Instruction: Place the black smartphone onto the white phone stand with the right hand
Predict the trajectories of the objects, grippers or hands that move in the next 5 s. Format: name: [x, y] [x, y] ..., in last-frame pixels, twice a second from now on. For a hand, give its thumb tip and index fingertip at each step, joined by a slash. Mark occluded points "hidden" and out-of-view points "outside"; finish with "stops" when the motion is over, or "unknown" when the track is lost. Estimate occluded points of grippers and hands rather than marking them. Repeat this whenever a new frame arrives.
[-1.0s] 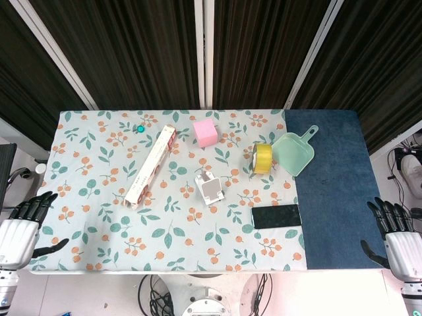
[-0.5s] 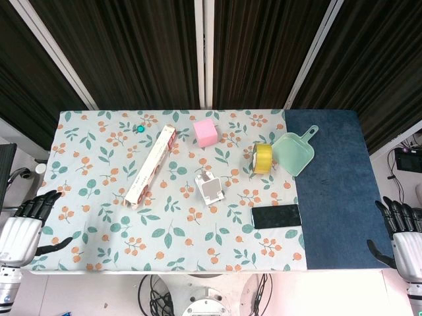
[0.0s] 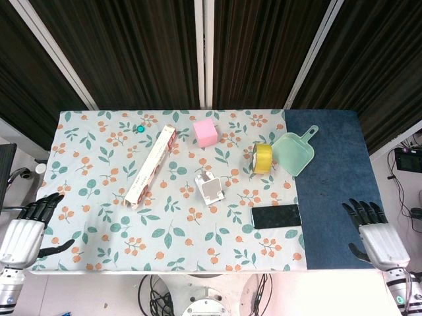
black smartphone: [276, 217] [276, 217] [276, 217] [276, 217] [276, 217] [274, 217] [274, 216] [273, 212] [267, 185] [241, 166] [226, 170]
left robot hand: [74, 240]/[63, 196] [72, 242]/[62, 198] [66, 243]/[55, 199] [64, 244]/[53, 200] [62, 244]/[51, 201] [63, 245]/[52, 201] [63, 247]/[52, 203] [62, 246]/[51, 203] [61, 246]/[49, 202] [58, 246]/[45, 203] [58, 246]/[46, 204]
right robot hand: [349, 244]/[342, 203] [319, 239]/[309, 201] [296, 233]/[284, 197] [286, 230]/[275, 197] [283, 229]/[273, 201] [282, 228]/[272, 203] [281, 227]/[272, 201] [279, 224]/[271, 198] [276, 196]/[265, 171] [255, 171]/[228, 162] [241, 165]/[211, 173]

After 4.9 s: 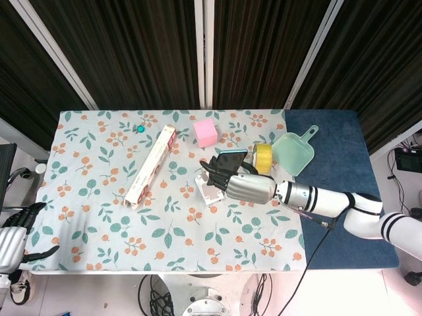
black smartphone: [227, 169] [224, 172] [220, 176] [217, 179] [213, 180] stops
left robot hand: [59, 246]/[46, 203] [57, 248]/[44, 205] [55, 249]/[41, 207] [52, 250]/[37, 209] [49, 250]/[33, 209] [48, 251]/[33, 209] stops
right robot hand: [242, 164]/[211, 172] [239, 167]/[210, 175] [234, 170]/[206, 178] [229, 172]/[202, 180] [225, 174]/[197, 182] [220, 177]/[194, 184] [222, 176]/[196, 184] [223, 176]/[197, 184] [223, 176]/[196, 184] [223, 175]/[193, 186] [224, 174]/[186, 187]

